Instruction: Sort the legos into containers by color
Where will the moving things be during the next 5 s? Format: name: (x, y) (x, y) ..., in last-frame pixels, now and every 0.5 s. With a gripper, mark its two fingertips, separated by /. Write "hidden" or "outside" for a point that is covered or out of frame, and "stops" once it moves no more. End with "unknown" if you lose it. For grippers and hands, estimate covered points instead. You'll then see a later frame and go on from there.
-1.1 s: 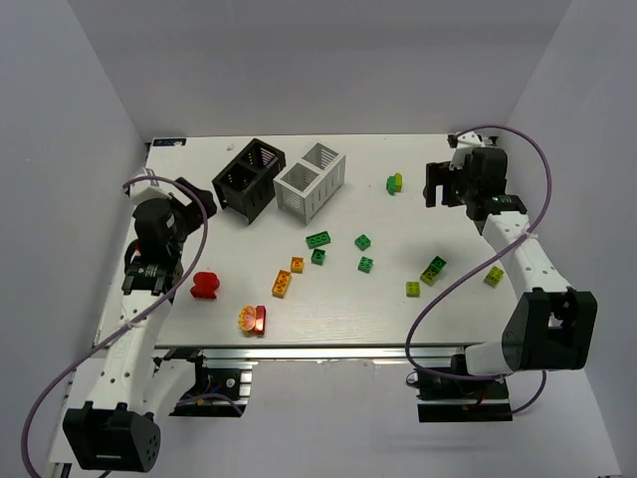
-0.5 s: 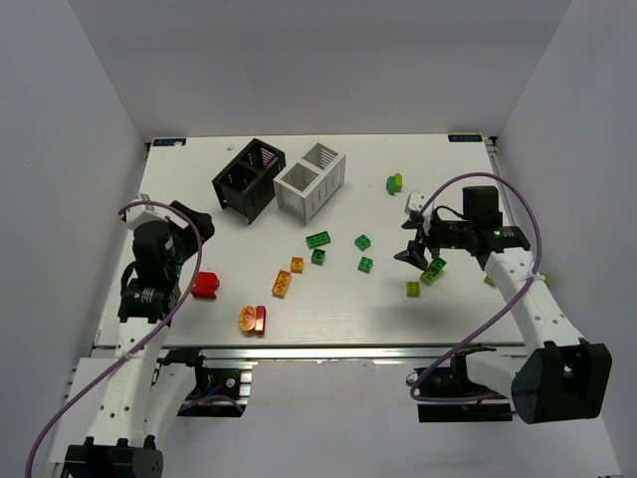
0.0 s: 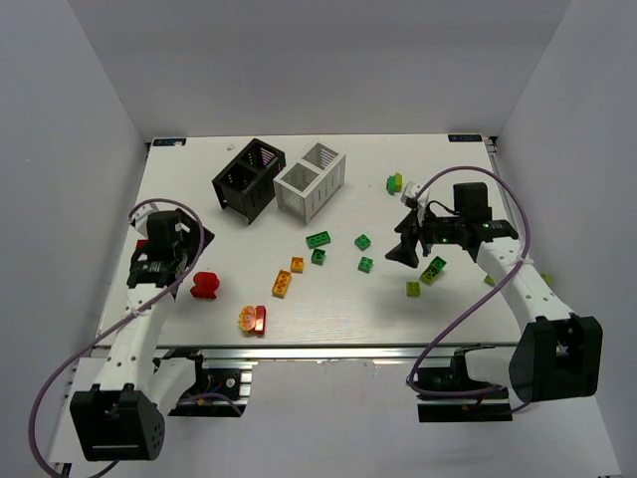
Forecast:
small red lego brick: (148, 246) hidden (148, 246) (148, 246) (150, 243) (176, 220) (210, 192) (239, 169) (241, 156) hidden hidden
robot's left gripper: (187, 253)/(206, 232) (175, 264)/(198, 241) (148, 253)/(168, 230) (149, 254)/(164, 230) (145, 253)/(155, 232) (145, 247)/(150, 237) (175, 235)/(180, 226) (215, 177)/(222, 172) (237, 165)/(246, 162) (232, 168)/(241, 164) (228, 169)/(240, 165)
robot's right gripper: (385, 254)/(394, 230) (382, 255)/(388, 236) (377, 248)/(383, 227) (376, 247)/(382, 228) (376, 242)/(382, 222) (376, 242)/(382, 222) (377, 240)/(384, 219) (382, 228)/(382, 228) (382, 227)/(382, 227) (383, 225)/(384, 224) (382, 229)/(386, 219)

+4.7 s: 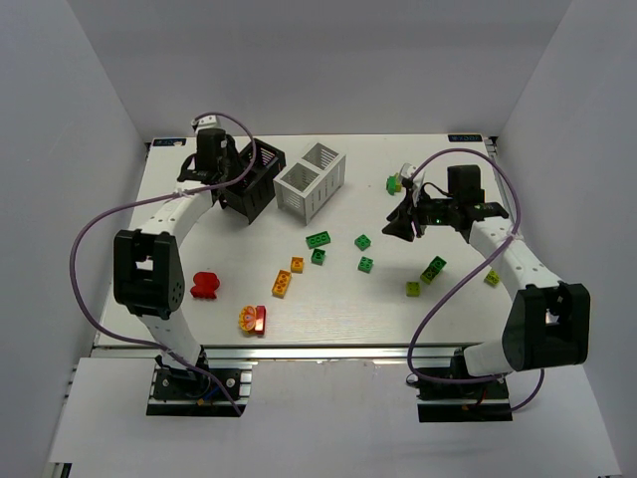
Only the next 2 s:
robot's left gripper: (228, 168)/(240, 164) (225, 161)/(235, 158) (199, 225)/(224, 210) (201, 270)/(231, 259) (191, 273)/(223, 268)
robot's right gripper: (382, 229)/(387, 218) (383, 231)/(388, 216) (382, 242)/(387, 223) (379, 246)/(385, 224) (379, 246)/(385, 225)

